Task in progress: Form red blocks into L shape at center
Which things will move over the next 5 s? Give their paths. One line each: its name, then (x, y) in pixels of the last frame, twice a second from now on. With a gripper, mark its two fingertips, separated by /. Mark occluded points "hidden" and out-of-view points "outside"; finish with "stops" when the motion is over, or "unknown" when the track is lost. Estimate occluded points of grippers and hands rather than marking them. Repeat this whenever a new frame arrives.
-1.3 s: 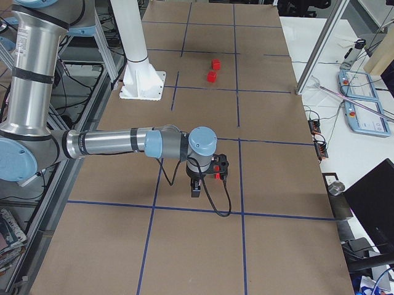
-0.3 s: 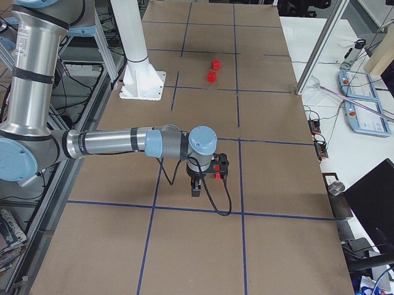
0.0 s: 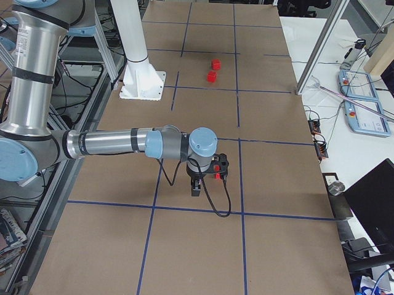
red block: (221, 172) (221, 172) (221, 172) (221, 172) (221, 172) (221, 172) (221, 169) (223, 157) (213, 118) (205, 87) (203, 84)
robot's right gripper: (194, 170)/(194, 190) (196, 168)/(198, 189) (199, 167)/(201, 187) (211, 162)/(216, 180) (219, 158)/(223, 174) (218, 160)/(221, 176) (218, 165)/(220, 177) (220, 154)/(222, 163) (213, 108)/(214, 116) (203, 82)/(203, 89) (202, 79)/(201, 85)

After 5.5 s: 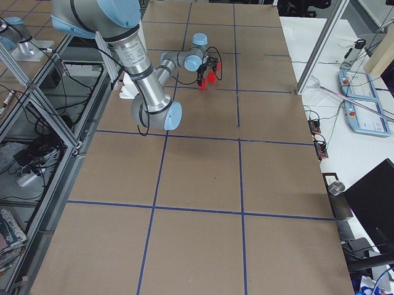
robot's left gripper: outside outside outside outside (217, 0)/(215, 3) (217, 17)/(215, 19) (215, 37)/(213, 40) (215, 56)/(212, 62) (215, 63)/(212, 70) (216, 66)/(213, 74) (214, 69)/(211, 77)
robot's right gripper: (201, 79)/(200, 85) (200, 80)/(199, 86) (200, 81)/(199, 87) (200, 76)/(199, 85) (206, 67)/(204, 78) (207, 71)/(205, 84) (213, 78)/(211, 91) (213, 83)/(212, 96) (212, 85)/(211, 98) stops

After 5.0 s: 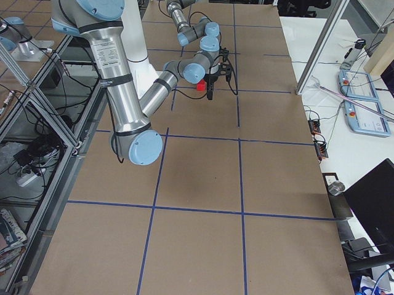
robot's left gripper: (214, 69)/(211, 77) (213, 71)/(211, 78) (214, 73)/(212, 78) (217, 76)/(217, 81) (214, 79)/(214, 84) (212, 79)/(212, 84) (210, 81)/(210, 86) (209, 81)/(209, 86) (209, 81)/(209, 86) (208, 80)/(208, 87) (209, 75)/(210, 84)

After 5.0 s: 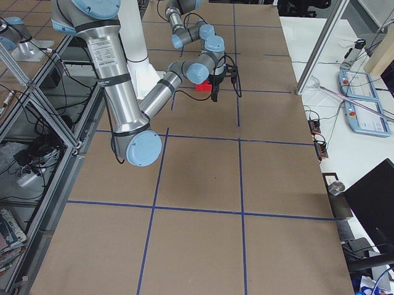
robot's left gripper: (210, 75)/(210, 83) (218, 60)/(220, 68) (217, 49)/(220, 56) (215, 52)/(219, 59) (213, 57)/(217, 64) (212, 59)/(215, 66) (213, 60)/(216, 66) (215, 60)/(217, 65) (218, 57)/(221, 61) (213, 58)/(220, 60) (207, 63)/(214, 64)
robot's right gripper: (217, 88)/(215, 101) (217, 88)/(215, 101) (218, 94)/(215, 107) stops

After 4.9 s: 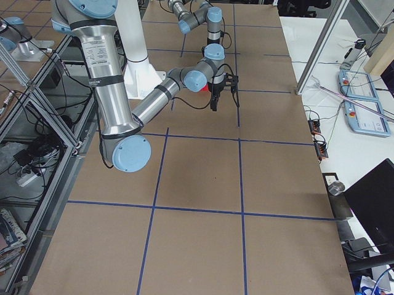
robot's left gripper: (209, 61)/(216, 62) (202, 70)/(210, 70) (203, 75)/(211, 76) (203, 77)/(211, 77) (203, 77)/(211, 77) (201, 76)/(214, 76) (205, 71)/(218, 71) (207, 56)/(219, 58) (213, 39)/(220, 44) (219, 20)/(222, 26) (223, 1)/(222, 7)
robot's right gripper: (217, 97)/(215, 110) (217, 97)/(214, 110) (217, 97)/(214, 110) (217, 97)/(214, 110) (217, 97)/(214, 110) (217, 97)/(214, 110) (217, 96)/(214, 109) (219, 98)/(216, 112) (219, 108)/(217, 123) (219, 126)/(219, 143) (216, 154)/(216, 174)

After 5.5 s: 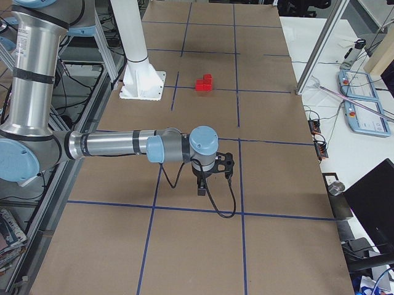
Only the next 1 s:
robot's right gripper: (204, 168)/(203, 189) (199, 174)/(199, 196) (199, 177)/(197, 198)

